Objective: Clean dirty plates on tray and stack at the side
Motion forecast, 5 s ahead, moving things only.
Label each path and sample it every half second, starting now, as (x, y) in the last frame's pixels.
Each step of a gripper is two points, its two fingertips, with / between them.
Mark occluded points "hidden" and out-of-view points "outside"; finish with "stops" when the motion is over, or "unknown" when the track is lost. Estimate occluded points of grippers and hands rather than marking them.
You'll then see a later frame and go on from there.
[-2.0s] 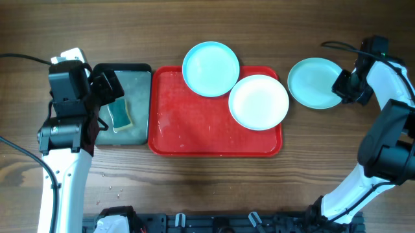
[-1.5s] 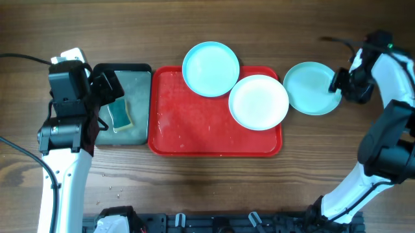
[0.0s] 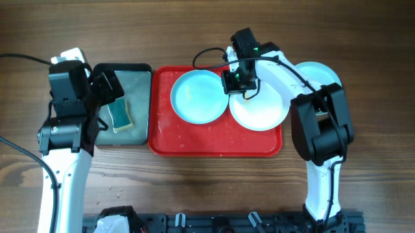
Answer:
green and yellow sponge: (120, 115) (120, 115) (120, 116) (121, 116) (121, 116) (117, 98) (112, 79) (111, 79) (110, 80) (109, 80) (112, 78)
robot's left gripper: (74, 86)/(110, 74) (74, 86)/(110, 74) (76, 88)/(112, 76) (108, 117)/(128, 107) (115, 115)/(129, 112) (122, 115)/(122, 115) (113, 84)/(113, 84) (121, 84)/(122, 84) (116, 85)/(116, 85) (109, 85)/(109, 85) (110, 80)/(110, 80)
robot's right gripper: (226, 91)/(226, 91) (214, 88)/(219, 87) (213, 88)/(220, 87) (214, 90)/(221, 89) (214, 90)/(221, 89) (214, 90)/(221, 89) (220, 95)/(220, 95) (222, 93)/(222, 93) stops

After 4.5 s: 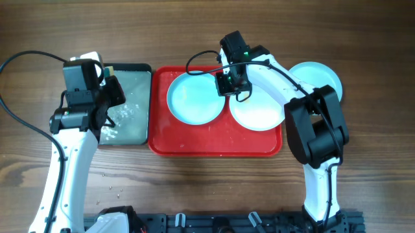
light blue plate: (196, 98) (195, 94) (194, 95) (190, 103) (187, 110) (183, 113) stops
green and yellow sponge: (109, 80) (112, 78) (122, 78) (131, 80) (149, 91) (165, 107) (168, 108) (172, 109) (181, 112) (186, 113) (190, 113)
robot's left gripper: (109, 85)/(109, 85) (110, 80)/(110, 80) (119, 79)/(119, 79) (119, 74)/(119, 74) (163, 91)/(163, 91) (168, 109)/(168, 109) (168, 108)/(168, 108) (170, 109)/(170, 109) (184, 119)/(184, 119) (164, 108)/(164, 108) (181, 110)/(181, 110)
robot's right gripper: (222, 92)/(223, 92) (223, 92)/(223, 92) (220, 89)/(220, 89) (219, 100)/(219, 100) (210, 106)/(210, 106) stops

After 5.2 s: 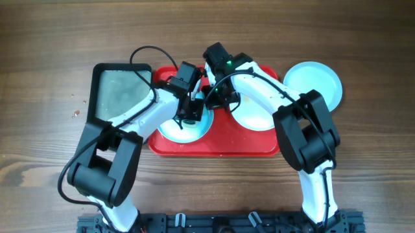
light blue plate: (184, 115) (184, 116) (182, 116) (175, 74) (132, 64) (118, 46) (114, 31) (124, 46) (143, 58) (216, 48) (300, 65)
green and yellow sponge: (192, 113) (145, 94) (106, 92) (105, 100) (105, 112) stops
robot's left gripper: (194, 115)/(194, 115) (166, 93)/(166, 93) (104, 92)/(104, 92) (104, 101)/(104, 101) (104, 115)/(104, 115) stops
robot's right gripper: (210, 107)/(210, 107) (207, 106)/(209, 106) (208, 109)/(208, 109) (202, 67)/(202, 67) (151, 51)/(151, 51) (142, 26)/(142, 26) (133, 13)/(133, 13) (133, 19)/(133, 19) (166, 40)/(166, 40) (252, 41)/(252, 41) (341, 72)/(342, 73)

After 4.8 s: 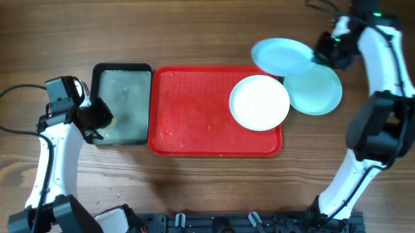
light blue plate: (284, 57) (324, 77) (313, 89) stops
white plate: (259, 103) (259, 103) (259, 103) (258, 103) (257, 103) (248, 102) (227, 103) (197, 109) (196, 110) (194, 110) (193, 110)
green and yellow sponge: (106, 114) (106, 114) (106, 114) (106, 114) (106, 114) (106, 114) (106, 114) (108, 113) (126, 107) (166, 101) (178, 98)
robot's left gripper: (103, 115)/(104, 114) (103, 115)/(104, 114) (103, 114)/(103, 114) (105, 114)/(105, 114) (105, 114)/(105, 114) (105, 114)/(105, 114) (104, 114)/(104, 113) (104, 114)/(104, 114) (131, 106)/(132, 106) (169, 95)/(169, 95) (177, 98)/(177, 98)
robot's right gripper: (313, 60)/(313, 60) (353, 86)/(353, 86) (338, 87)/(346, 92) (289, 88)/(302, 91) (283, 95)/(289, 95) (284, 99)/(287, 99) (245, 102)/(245, 102) (218, 101)/(237, 101) (238, 88)/(246, 89) (219, 110)/(222, 110) (221, 107)/(222, 107)

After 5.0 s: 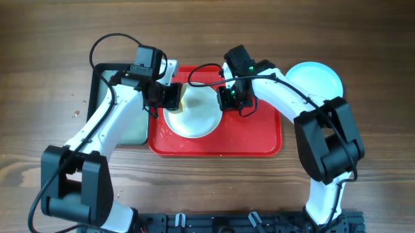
green and yellow sponge: (178, 98) (178, 99) (177, 104) (185, 110) (196, 112) (192, 110) (186, 107) (195, 107) (195, 117) (143, 102) (133, 108)
robot's left gripper: (177, 98)/(177, 98) (177, 98)/(177, 98) (175, 103)/(175, 103) (182, 111)/(182, 111) (204, 117)/(204, 117) (188, 95)/(188, 95) (181, 110)/(181, 110) (200, 106)/(200, 106) (202, 121)/(202, 121) (135, 100)/(135, 100) (130, 109)/(131, 109)

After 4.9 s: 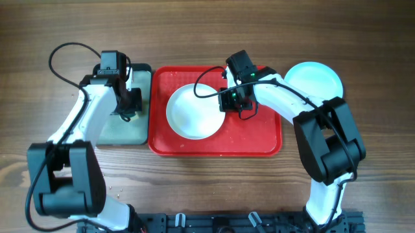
white plate: (196, 111) (196, 111) (195, 111) (180, 94) (148, 79) (126, 53) (126, 54) (133, 63) (139, 71) (198, 70) (278, 65)
robot's left gripper: (130, 106)/(130, 106) (120, 106)/(140, 105) (49, 89)/(77, 65) stops
robot's right gripper: (222, 108)/(222, 108) (221, 108)/(222, 108) (221, 107)/(221, 107) (222, 86)/(222, 86) (172, 77)/(172, 77) (156, 38)/(156, 38) (139, 36)/(139, 36) (132, 41)/(133, 41) (164, 57)/(164, 57) (192, 70)/(192, 70) (311, 69)/(311, 69)

